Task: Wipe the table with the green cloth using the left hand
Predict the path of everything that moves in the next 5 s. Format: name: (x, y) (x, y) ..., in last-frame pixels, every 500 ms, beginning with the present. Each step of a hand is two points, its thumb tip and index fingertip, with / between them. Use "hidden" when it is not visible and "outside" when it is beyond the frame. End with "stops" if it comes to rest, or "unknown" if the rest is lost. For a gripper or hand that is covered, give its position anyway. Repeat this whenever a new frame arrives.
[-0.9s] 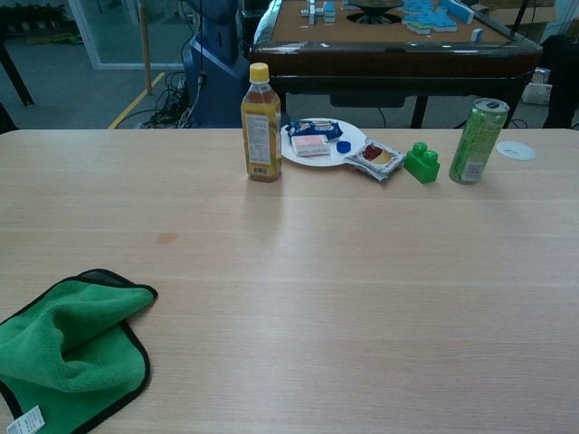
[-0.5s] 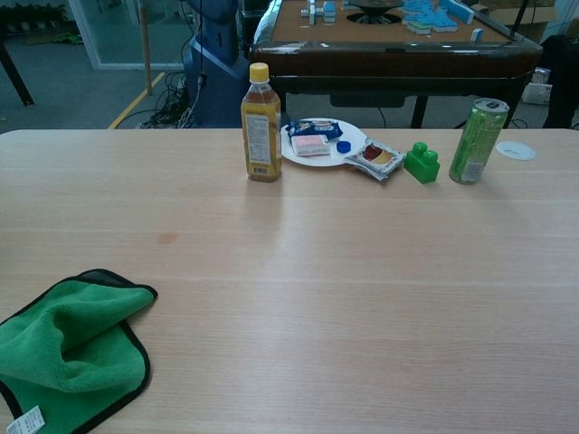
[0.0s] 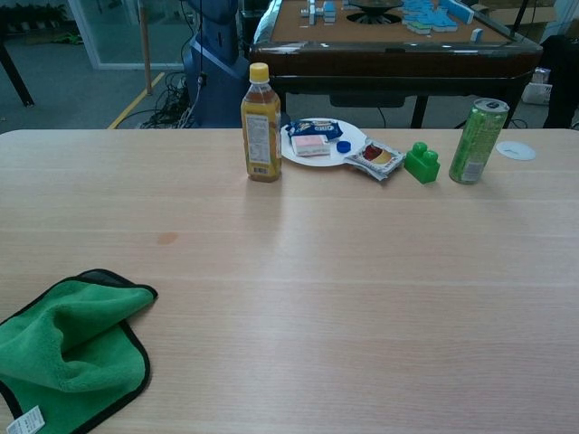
green cloth: (69, 351) (69, 351) (72, 351) (92, 285) (118, 249) (135, 236) (147, 218) (157, 226) (169, 249) (176, 266) (167, 247)
left robot hand: outside (0, 348)/(77, 268) (42, 362)/(103, 301) (89, 268)/(88, 240) (118, 230)/(113, 204) (139, 219)/(135, 193) (154, 201)/(152, 175) (165, 213)/(166, 187) (187, 249)/(193, 226) (196, 281)/(204, 259) (173, 247)/(181, 224)

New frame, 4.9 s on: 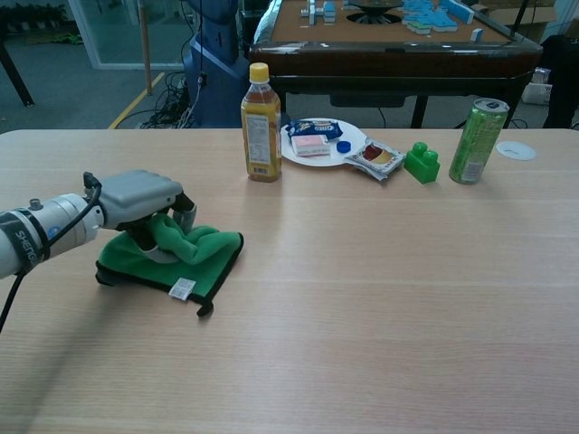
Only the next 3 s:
green cloth: (169, 258) (157, 206) (161, 180) (178, 189) stops
left robot hand: (176, 259)/(185, 237) (160, 196)/(161, 174) (155, 154)/(151, 131) (159, 152)/(159, 108) (121, 160)/(130, 80) (71, 166)/(80, 77) outside

